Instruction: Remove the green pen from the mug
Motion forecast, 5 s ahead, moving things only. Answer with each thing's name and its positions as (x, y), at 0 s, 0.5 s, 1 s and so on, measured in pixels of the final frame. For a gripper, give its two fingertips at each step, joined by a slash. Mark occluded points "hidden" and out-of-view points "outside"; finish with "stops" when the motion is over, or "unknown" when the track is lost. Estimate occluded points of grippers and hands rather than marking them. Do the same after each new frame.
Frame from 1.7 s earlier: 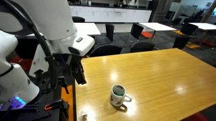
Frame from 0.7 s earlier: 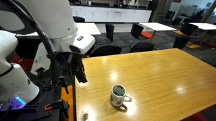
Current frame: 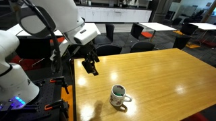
gripper: (97, 74)/(98, 62) (99, 79)/(104, 67) (104, 81)/(111, 70) (107, 84)/(115, 72) (106, 85)/(115, 73) (105, 84)/(115, 73) (105, 82)/(115, 72) (105, 85)/(114, 78) (109, 86)/(118, 79) (113, 87)/(120, 82) (115, 89)/(122, 84)

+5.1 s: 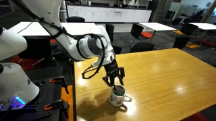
green pen: (118, 94) (118, 94) (118, 94) (118, 94) (118, 94) (118, 94) (118, 95) (119, 95) (119, 95) (121, 92) (121, 85)
gripper: (116, 90)/(122, 85) (117, 91)/(123, 87) (117, 91)/(123, 88) (118, 93)/(123, 89) (118, 94)/(123, 91) (118, 95)/(123, 91) (120, 95)/(123, 92) (121, 94)/(123, 93) (122, 94)/(123, 93) (123, 91)/(125, 90) (124, 87)/(125, 86)

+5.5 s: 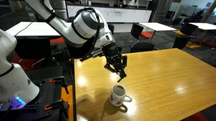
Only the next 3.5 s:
green pen: (122, 79) (120, 70) (117, 64) (109, 60) (102, 56) (97, 56) (95, 59) (92, 67)
gripper: (123, 78)/(125, 77) (123, 69)/(124, 68) (119, 63)/(120, 62) (112, 60)/(113, 59) (106, 54)/(106, 53) (101, 54)/(101, 53) (99, 59)/(99, 58) (96, 62)/(96, 62)

